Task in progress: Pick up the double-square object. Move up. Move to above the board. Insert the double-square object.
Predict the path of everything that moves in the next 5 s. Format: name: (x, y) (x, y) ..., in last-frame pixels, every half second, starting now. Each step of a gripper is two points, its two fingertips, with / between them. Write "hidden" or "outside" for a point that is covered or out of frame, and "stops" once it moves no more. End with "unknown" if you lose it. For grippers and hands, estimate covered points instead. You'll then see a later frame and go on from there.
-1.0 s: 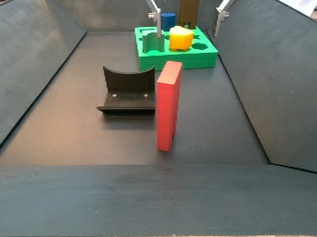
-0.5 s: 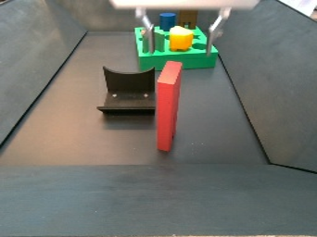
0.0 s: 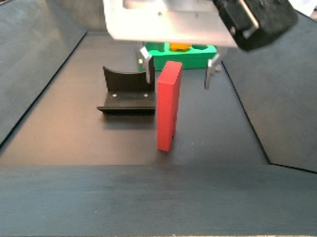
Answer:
red double-square block: (168, 105) (176, 107) (179, 106) (185, 103) (190, 91) (196, 68) (202, 44) (207, 20) (201, 4) (190, 2) hidden
gripper: (154, 81)/(202, 87) (164, 90)/(194, 96) (169, 90)/(191, 94) (176, 91)/(198, 94) (178, 72)/(202, 76) (193, 46)/(221, 48) outside outside outside outside outside

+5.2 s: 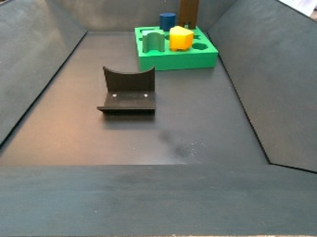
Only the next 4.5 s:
red double-square block: hidden hidden hidden hidden hidden (148, 4) (149, 7) (150, 11) (149, 13) (149, 17)
gripper: outside outside outside outside outside outside outside outside outside (149, 1)/(150, 4)

